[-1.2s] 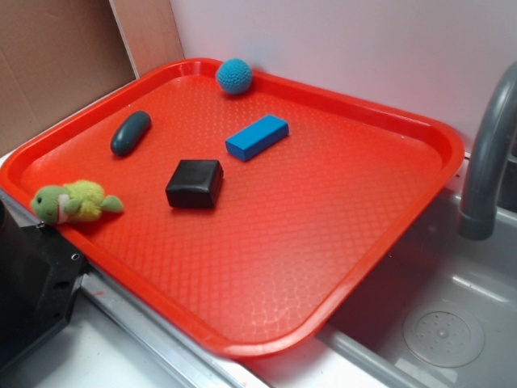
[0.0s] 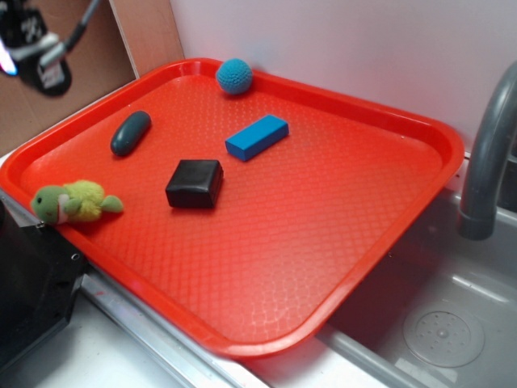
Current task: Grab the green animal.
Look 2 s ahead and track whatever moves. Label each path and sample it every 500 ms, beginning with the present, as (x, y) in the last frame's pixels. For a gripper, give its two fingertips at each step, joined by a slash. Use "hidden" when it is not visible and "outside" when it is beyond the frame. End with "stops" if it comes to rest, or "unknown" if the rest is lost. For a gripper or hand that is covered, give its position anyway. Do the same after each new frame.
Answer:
green plush turtle: (75, 203) (75, 203) (76, 189) (79, 153) (82, 118)
robot's right gripper: (25, 67)/(60, 81) (45, 145)/(77, 168) (62, 196)/(96, 225) (64, 216)/(89, 234) (73, 175)/(98, 191)

